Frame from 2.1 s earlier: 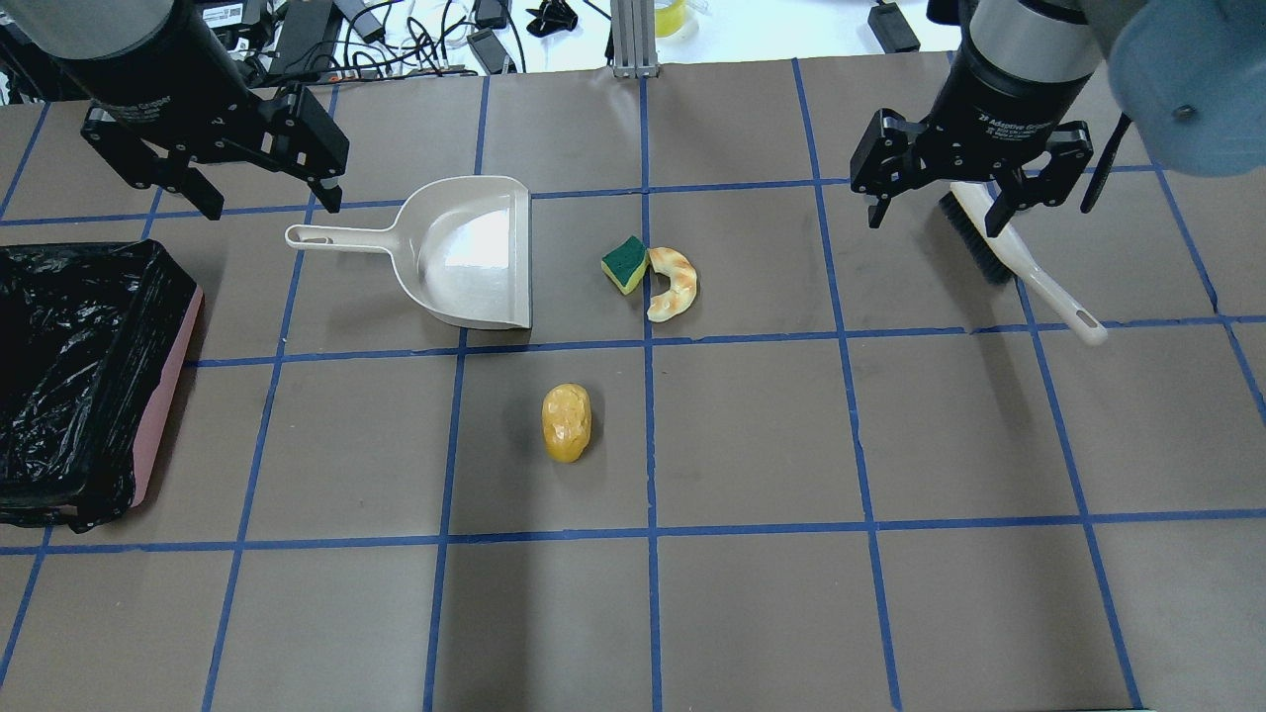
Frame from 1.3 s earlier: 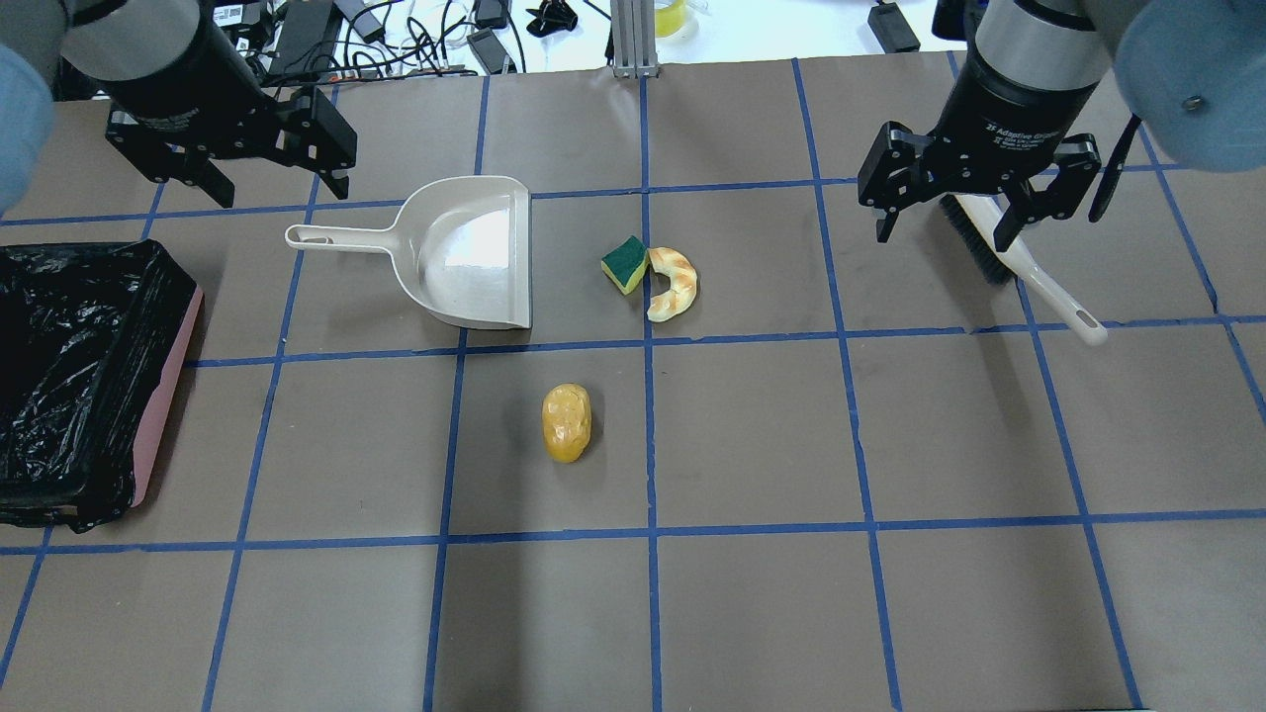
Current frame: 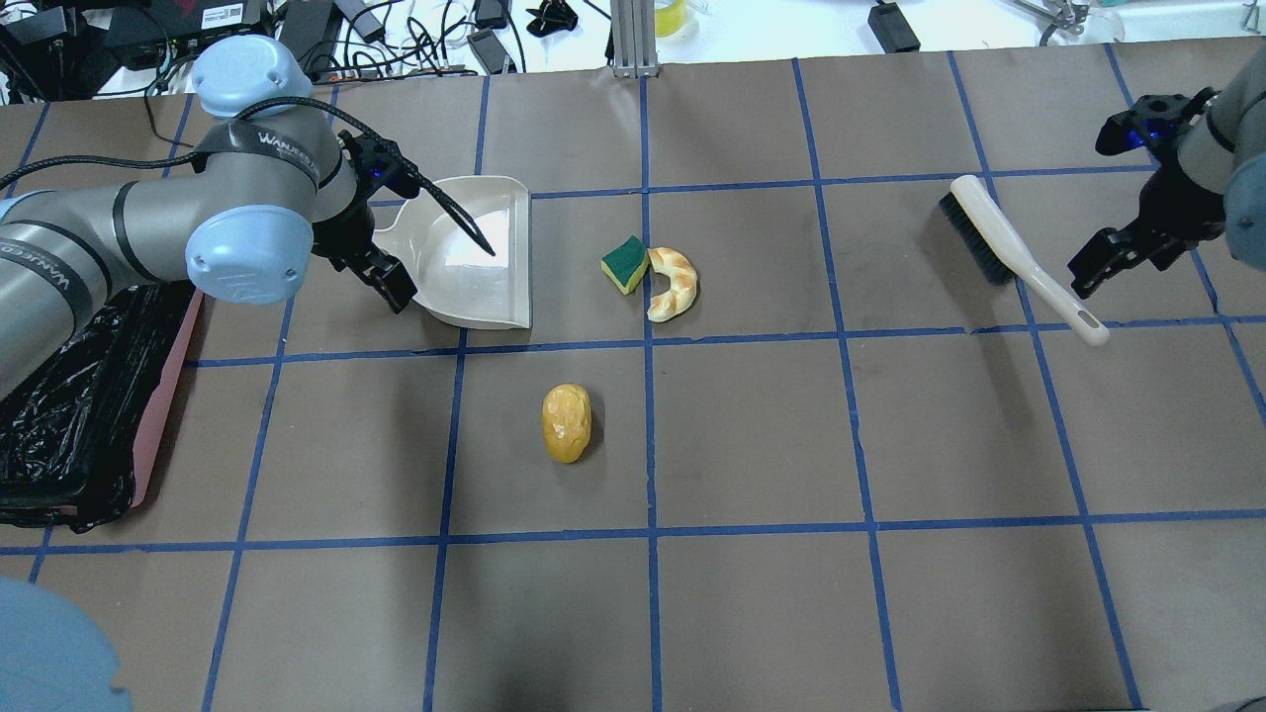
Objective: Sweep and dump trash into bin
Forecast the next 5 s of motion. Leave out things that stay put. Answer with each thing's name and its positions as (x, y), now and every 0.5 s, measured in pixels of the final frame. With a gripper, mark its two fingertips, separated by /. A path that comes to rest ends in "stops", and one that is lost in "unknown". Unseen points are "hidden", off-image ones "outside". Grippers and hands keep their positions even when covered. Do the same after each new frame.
white brush with black bristles: (1009, 249) (1009, 249) (1009, 249) (1009, 249) (1010, 249) (1013, 248) (991, 243) (929, 234) (808, 261) (738, 286) (683, 293)
robot's left gripper: (348, 271)/(402, 308) (343, 227)/(348, 286) (357, 219)/(348, 276) (350, 222)/(350, 277) (351, 228)/(351, 278) (355, 243)/(355, 270) stops
robot's right gripper: (1080, 289)/(1153, 264) (1048, 324)/(1114, 301) (1043, 331)/(1098, 312) (1051, 323)/(1090, 310) (1043, 319)/(1080, 307) (1051, 326)/(1069, 320) (1041, 311)/(1061, 308) (947, 304)/(968, 303) (809, 328)/(831, 329) (731, 363)/(753, 366) (676, 375)/(697, 379)

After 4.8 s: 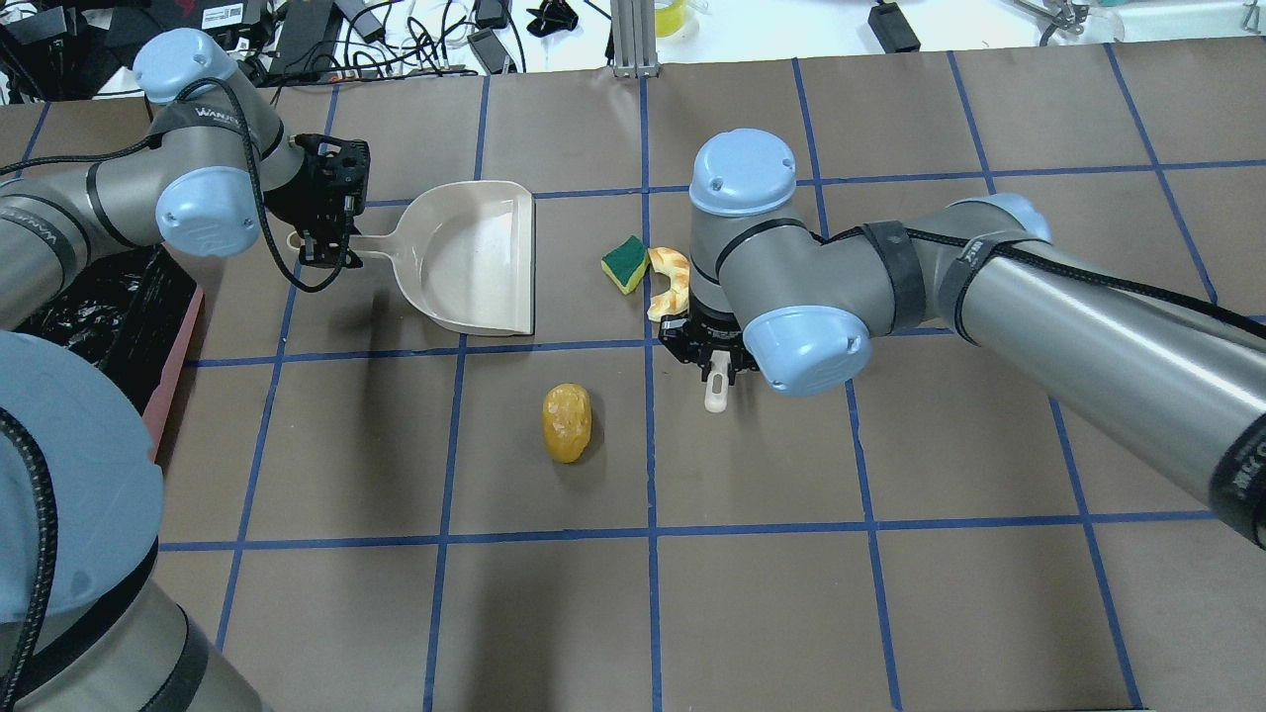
white brush with black bristles: (714, 299) (647, 286) (548, 275) (475, 264) (484, 252) (516, 229) (526, 227) (546, 217) (594, 204) (627, 198) (634, 211)
green and yellow sponge: (625, 263) (592, 252) hidden hidden hidden hidden hidden hidden (566, 229) stops
curved croissant piece: (672, 283) hidden hidden hidden (594, 243) (594, 243) (594, 243) hidden (589, 243) stops
robot's right gripper: (706, 376)/(727, 379) (631, 360)/(651, 365) (519, 339)/(538, 345) (419, 330)/(439, 338) (421, 320)/(441, 327) (489, 294)/(509, 300) (498, 286)/(519, 292) (519, 285)/(539, 290) (579, 268)/(599, 272) (628, 260)/(647, 262) (634, 276)/(653, 278)

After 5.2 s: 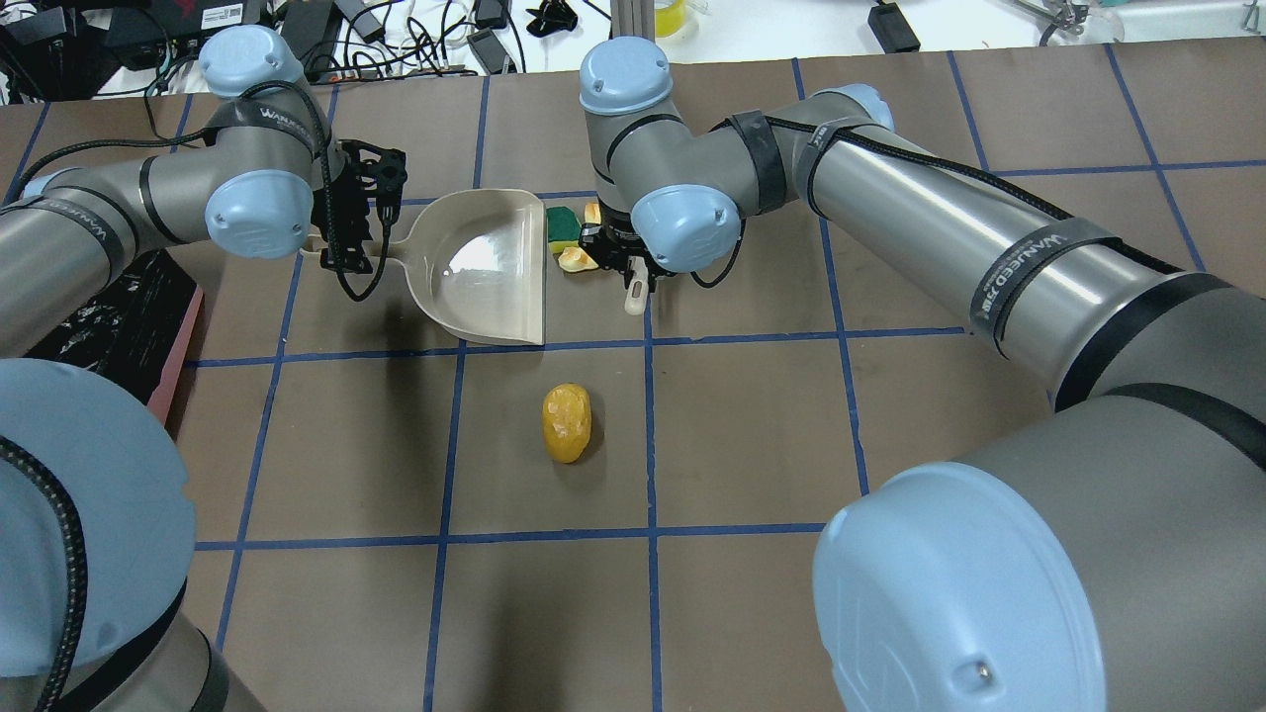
white dustpan: (465, 265) (466, 266) (467, 268) (468, 270) (469, 271) (463, 305) (453, 371) (448, 427) (455, 445) stops
white brush with black bristles: (635, 218) (600, 243) (546, 264) (502, 269) (518, 251) (554, 274) (583, 345) (600, 415) (592, 461) (571, 469) (499, 450)
green and yellow sponge: (562, 229) (546, 231) (498, 234) hidden (457, 245) (451, 276) (440, 337) (434, 390) (441, 409) (445, 411) hidden
curved croissant piece: (586, 239) hidden hidden hidden (473, 267) (469, 299) (462, 361) (459, 416) (466, 434) (471, 435) hidden
robot's left gripper: (369, 253)/(366, 274) (371, 254)/(369, 274) (371, 254)/(369, 274) (372, 255)/(369, 276) (373, 257)/(370, 277) (365, 256)/(361, 276) (328, 318)/(322, 341) (331, 406)/(325, 432) (340, 427)/(336, 453) stops
robot's right gripper: (631, 285)/(650, 288) (599, 315)/(618, 318) (519, 332)/(537, 338) (446, 346)/(464, 354) (485, 318)/(504, 326) (549, 314)/(570, 320) (595, 388)/(618, 394) (577, 502)/(601, 507) (567, 550)/(591, 555) (563, 549)/(585, 554) (454, 523)/(475, 531)

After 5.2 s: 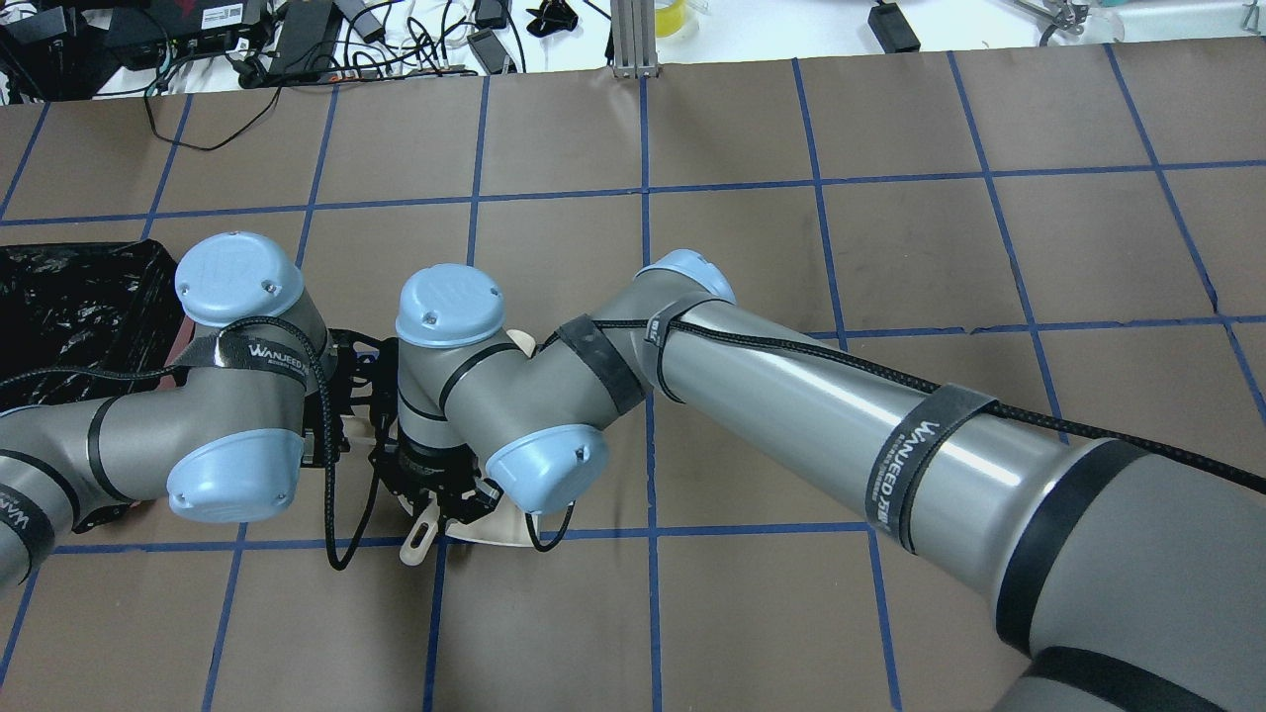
white dustpan: (457, 445) (459, 440) (461, 437) (462, 433) (463, 431) (473, 416) (476, 356) (411, 291) (285, 282) (134, 302) (24, 333)
white brush with black bristles: (471, 443) (495, 456) (523, 483) (538, 495) (570, 483) (649, 405) (779, 310) (934, 250) (975, 235) (973, 222) (983, 221)
green and yellow sponge: hidden hidden (439, 409) (439, 405) (441, 401) (453, 386) (453, 335) (389, 278) (269, 270) (115, 293) hidden
curved croissant piece: hidden hidden (457, 431) (457, 429) (459, 426) (475, 409) (479, 354) (417, 296) (295, 290) (142, 313) hidden
yellow potato: hidden hidden hidden hidden hidden (530, 379) (527, 310) (449, 232) (322, 217) (171, 238) (39, 275)
robot's left gripper: (349, 425)/(344, 451) (349, 420)/(345, 445) (349, 417)/(345, 443) (349, 414)/(344, 440) (348, 411)/(344, 437) (361, 408)/(357, 433) (374, 367)/(373, 392) (310, 314)/(310, 339) (191, 307)/(189, 332) (17, 334)/(14, 361) outside
robot's right gripper: (424, 519)/(445, 528) (440, 526)/(460, 535) (481, 570)/(502, 579) (493, 589)/(515, 598) (535, 590)/(559, 597) (615, 501)/(639, 505) (754, 396)/(778, 400) (926, 342)/(951, 346) (971, 330)/(995, 333) (976, 309)/(999, 310) (983, 310)/(1005, 311)

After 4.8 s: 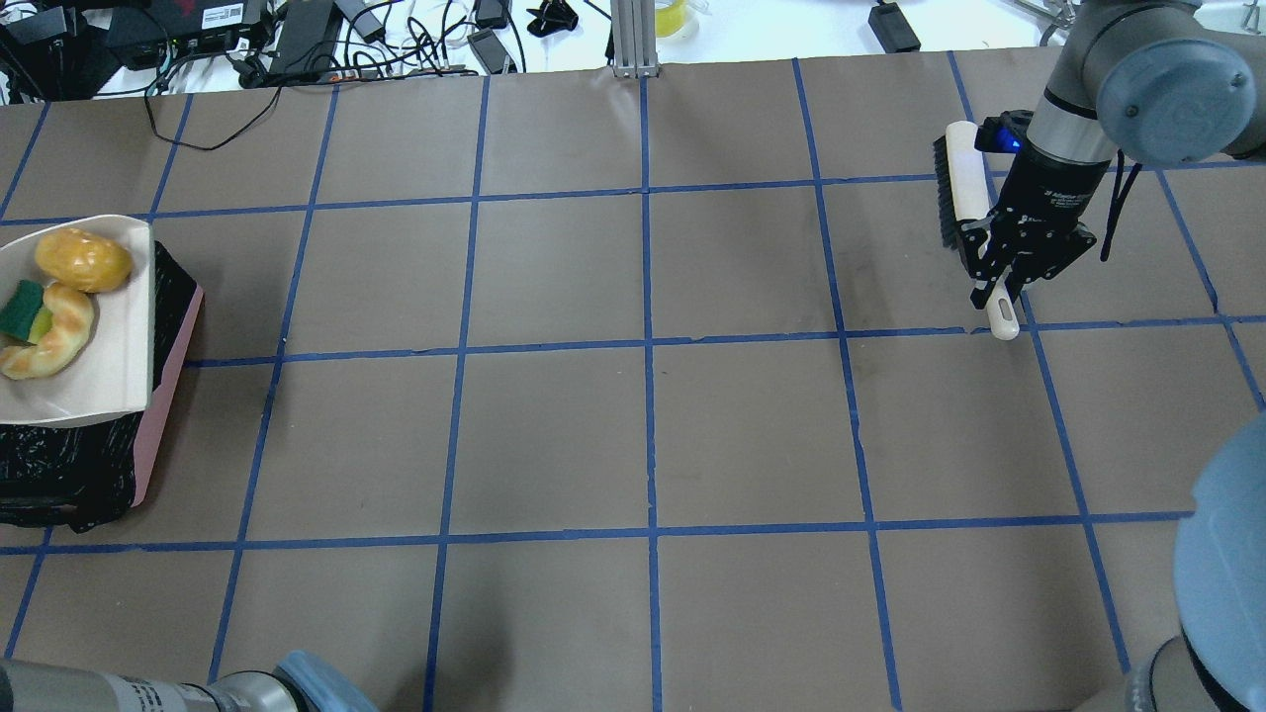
white dustpan: (47, 322) (4, 342) hidden hidden hidden hidden hidden hidden hidden hidden (285, 221)
white brush with black bristles: (969, 214) (997, 228) (1007, 233) (1005, 232) (1005, 234) (1005, 237) (1005, 243) (1005, 249) (1009, 256) (1016, 262) (1021, 267)
green and yellow sponge: (24, 312) hidden hidden hidden hidden hidden hidden (69, 392) stops
curved croissant piece: (51, 334) hidden hidden hidden hidden (50, 443) stops
yellow potato: (83, 259) (2, 289) hidden (4, 358) (103, 346) (109, 350) hidden hidden hidden hidden hidden
robot's left gripper: outside outside outside outside outside outside outside outside outside outside (187, 189)/(180, 212)
robot's right gripper: (977, 306)/(999, 307) (1007, 317)/(1029, 319) (1017, 316)/(1038, 317) (1019, 313)/(1040, 313) (1019, 316)/(1040, 316) (1018, 319)/(1038, 319) (1016, 327)/(1036, 328) (1011, 337)/(1031, 337) (1010, 331)/(1059, 331) (1020, 305)/(1096, 304) (1052, 251)/(1139, 249)

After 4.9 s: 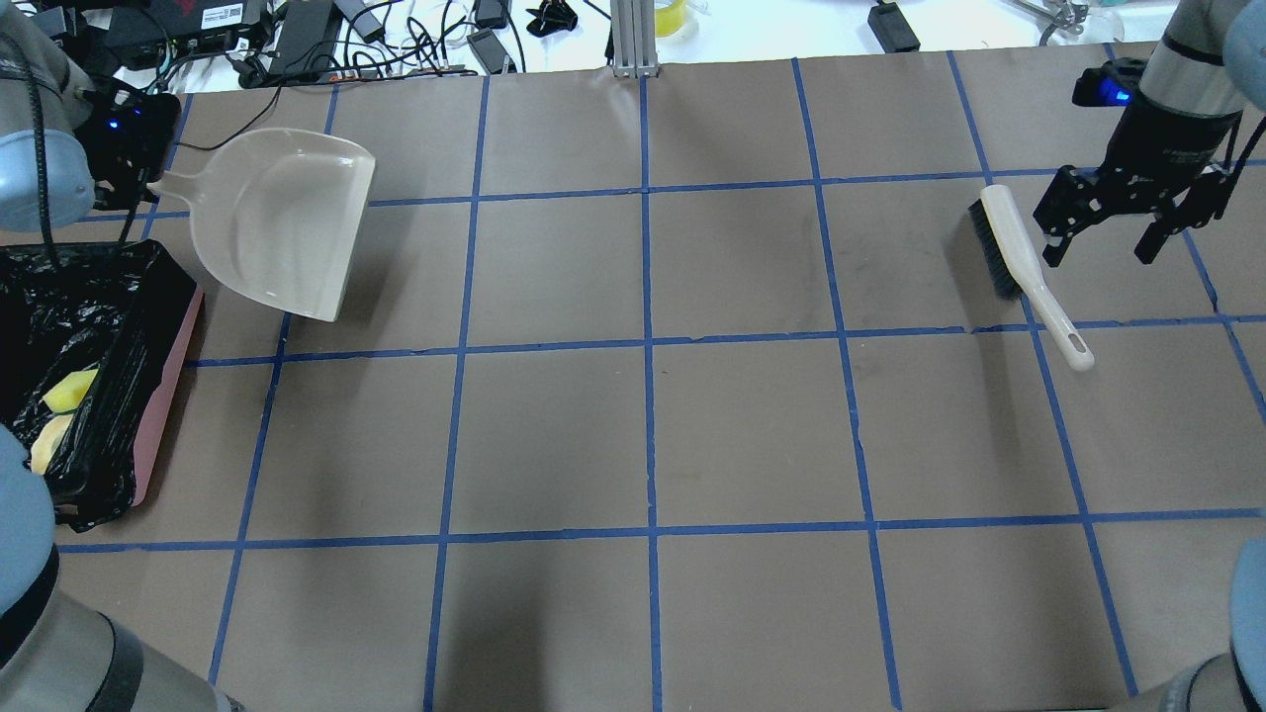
white dustpan: (267, 218) (366, 234) (438, 246) (452, 247) stops
robot's left gripper: (156, 176)/(148, 200) (299, 218)/(295, 239) (348, 242)/(344, 261) (361, 246)/(358, 267) (364, 200)/(363, 254) (369, 180)/(388, 240) (356, 217)/(397, 275) (301, 237)/(370, 275) (216, 244)/(305, 260) (260, 256)/(360, 240) (324, 255)/(426, 238)
robot's right gripper: (1047, 265)/(1133, 263) (1022, 175)/(1118, 183) (874, 171)/(973, 171) (854, 181)/(955, 181) (862, 177)/(965, 177) (874, 176)/(983, 176) (872, 194)/(981, 194) (870, 215)/(977, 215) stops

